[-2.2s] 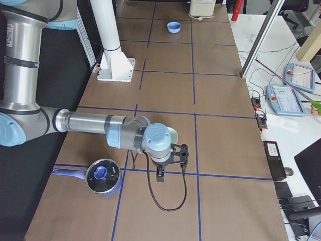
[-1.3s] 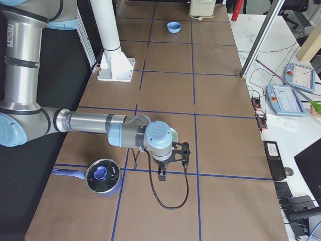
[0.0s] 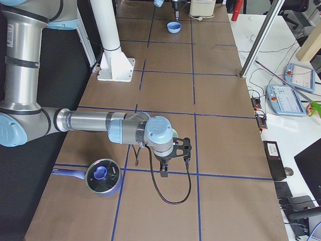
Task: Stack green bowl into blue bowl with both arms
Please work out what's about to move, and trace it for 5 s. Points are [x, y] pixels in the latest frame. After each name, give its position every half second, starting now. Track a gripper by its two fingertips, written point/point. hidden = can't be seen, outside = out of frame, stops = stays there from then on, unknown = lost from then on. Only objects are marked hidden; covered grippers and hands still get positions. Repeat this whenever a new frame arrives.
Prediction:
blue bowl: [174, 28] [174, 28] [174, 27] [174, 30] [177, 42] [179, 55] [175, 66] [174, 68] stops
robot's left gripper: [176, 19]/[177, 23] [174, 23]/[175, 27] [173, 27]/[173, 28] [173, 26]/[173, 26] [180, 29]/[180, 29] [177, 51]/[177, 51] [172, 64]/[172, 64] [170, 64]/[172, 65] [173, 45]/[177, 50] [174, 31]/[177, 36] [175, 27]/[178, 32]
robot's right gripper: [167, 153]/[166, 172] [167, 152]/[167, 171] [167, 152]/[167, 171] [167, 152]/[167, 171] [171, 149]/[171, 168] [173, 148]/[173, 167] [173, 147]/[173, 166] [173, 146]/[174, 165] [175, 141]/[175, 159] [173, 138]/[171, 154] [170, 137]/[167, 151]

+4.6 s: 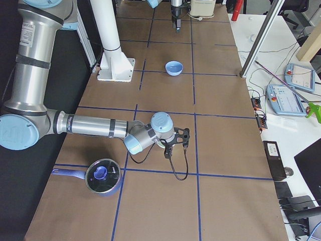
green bowl: [168, 137] [168, 137] [168, 137] [169, 137] [178, 113] [186, 82] [188, 64] [182, 64] [176, 64] [174, 65] [174, 66]
robot's left gripper: [175, 30]/[178, 34] [175, 27]/[178, 32] [175, 27]/[178, 31] [175, 27]/[178, 31] [174, 25]/[176, 30] [174, 19]/[174, 25] [179, 17]/[179, 23] [184, 10]/[183, 17] [185, 8]/[185, 14] stops
robot's right gripper: [172, 138]/[170, 154] [169, 137]/[166, 152] [167, 142]/[164, 155] [167, 146]/[166, 149] [173, 126]/[173, 126] [187, 92]/[186, 93] [186, 70]/[186, 70] [180, 65]/[179, 66] [175, 68]/[175, 69] [175, 66]/[174, 71] [180, 65]/[178, 76]

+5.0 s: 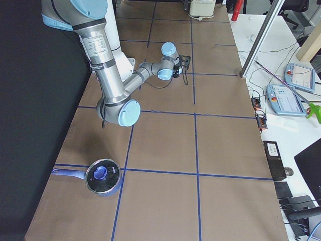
robot's left gripper: [186, 7]/[185, 13] [188, 1]/[187, 7] outside/[186, 3] outside outside outside stops
robot's right gripper: [180, 65]/[178, 76] [186, 82]/[186, 94] [186, 117]/[190, 130] [181, 143]/[186, 158] [177, 148]/[180, 165] [175, 150]/[177, 167] [173, 151]/[175, 169] [173, 150]/[175, 168] [174, 150]/[175, 168] [173, 151]/[175, 169] [172, 153]/[174, 171]

